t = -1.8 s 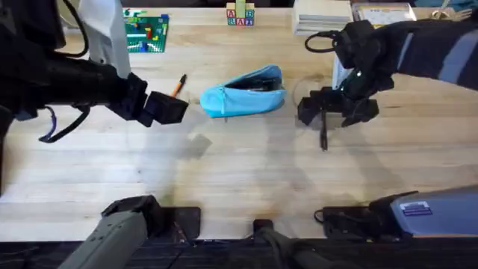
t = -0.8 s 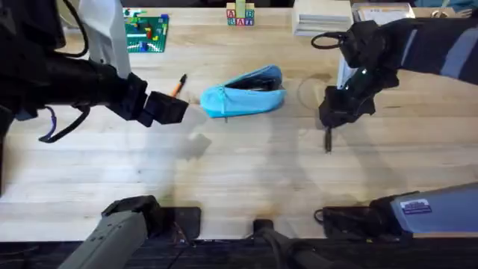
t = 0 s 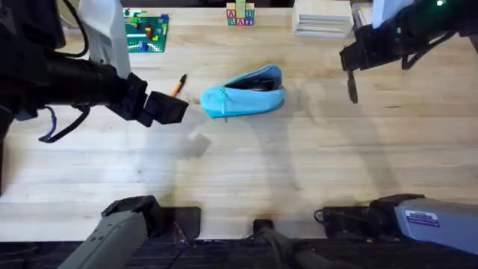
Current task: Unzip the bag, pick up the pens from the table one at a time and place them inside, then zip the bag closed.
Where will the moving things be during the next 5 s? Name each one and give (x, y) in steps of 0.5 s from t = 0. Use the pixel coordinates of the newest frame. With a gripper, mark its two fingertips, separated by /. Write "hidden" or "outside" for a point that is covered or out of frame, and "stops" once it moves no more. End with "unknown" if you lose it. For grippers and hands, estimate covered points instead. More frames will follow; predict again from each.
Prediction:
black pen: (350, 75) (335, 66) (303, 55) (277, 61) (259, 75) (253, 83) hidden hidden hidden hidden hidden
robot's left gripper: (148, 85)/(182, 103) (148, 85)/(182, 103) (148, 85)/(182, 103) (149, 85)/(182, 103) (148, 85)/(182, 103) (148, 85)/(182, 103) (148, 85)/(182, 103) (148, 85)/(182, 104) (139, 86)/(175, 105) (139, 85)/(174, 104) (134, 79)/(171, 97)
robot's right gripper: (349, 65)/(349, 65) (329, 59)/(329, 59) (295, 52)/(295, 52) (268, 62)/(268, 62) (251, 78)/(251, 78) (252, 97)/(247, 65) (252, 98)/(247, 63) (265, 67)/(270, 20) (283, 70)/(308, 35) (315, 95)/(346, 60) (325, 100)/(360, 69)

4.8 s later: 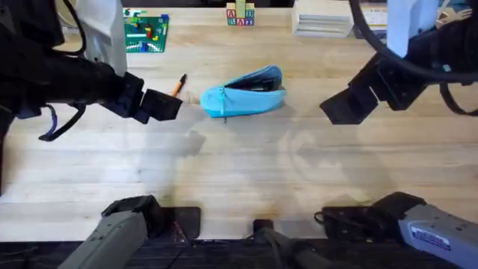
orange pen with black cap: (175, 94) (175, 94) (175, 94) (175, 94) (175, 94) (175, 94) (175, 94) (174, 88) (167, 61) (165, 30) (201, 25)
robot's left gripper: (138, 83)/(174, 101) (137, 79)/(173, 94) (147, 82)/(179, 96) (153, 84)/(182, 98) (153, 81)/(181, 94) (162, 84)/(186, 96) (176, 95)/(177, 95) (176, 95)/(176, 95) (165, 58)/(165, 58) (162, 28)/(162, 28) (192, 18)/(192, 18)
robot's right gripper: (326, 101)/(361, 68) (323, 101)/(359, 71) (309, 106)/(342, 82) (304, 115)/(336, 94) (305, 117)/(336, 95) (305, 117)/(337, 96) (307, 121)/(338, 100) stops

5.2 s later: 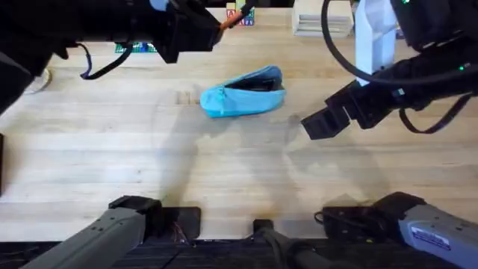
orange pen with black cap: (222, 28) (245, 41) (251, 53) (254, 61) (257, 67) (256, 75) hidden hidden hidden hidden hidden
robot's left gripper: (221, 26)/(221, 26) (242, 41)/(242, 41) (247, 57)/(247, 57) (249, 64)/(249, 64) (254, 68)/(254, 68) (252, 80)/(252, 80) (249, 79)/(254, 83) (244, 74)/(263, 89) (237, 44)/(260, 66) (207, 42)/(237, 72) (167, 59)/(205, 94)

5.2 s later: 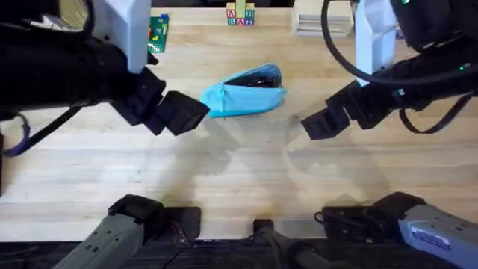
robot's left gripper: (160, 62)/(199, 98) (139, 70)/(182, 103) (138, 74)/(181, 107) (137, 76)/(178, 112) (125, 69)/(163, 100) (127, 71)/(158, 96) (126, 68)/(156, 92) (118, 56)/(150, 83) (109, 57)/(143, 82) (113, 61)/(146, 85) (114, 61)/(146, 84)
robot's right gripper: (308, 124)/(339, 102) (307, 122)/(339, 102) (306, 120)/(339, 102) (305, 117)/(340, 103) (304, 115)/(339, 102) (302, 115)/(339, 104) (292, 115)/(331, 102) (265, 112)/(304, 102) (239, 105)/(281, 97) (220, 101)/(263, 94) (210, 98)/(251, 95)

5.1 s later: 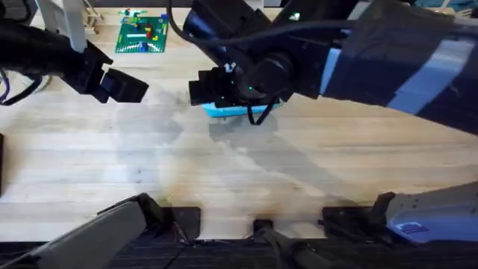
robot's right gripper: (211, 97)/(251, 95) (206, 91)/(245, 90) (206, 94)/(243, 92) (205, 97)/(241, 95) (208, 92)/(241, 91) (211, 91)/(235, 90) (211, 90)/(234, 89) (217, 89)/(228, 89) (221, 89)/(224, 89) stops

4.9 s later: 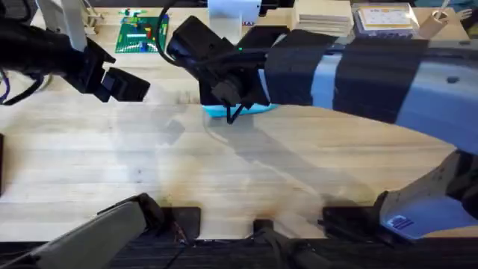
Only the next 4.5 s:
robot's left gripper: (116, 60)/(148, 83) (121, 60)/(152, 83) (136, 67)/(162, 90) (156, 71)/(173, 94) (172, 72)/(181, 94) (179, 67)/(187, 90) (205, 69)/(208, 96) (210, 73)/(212, 101) stops

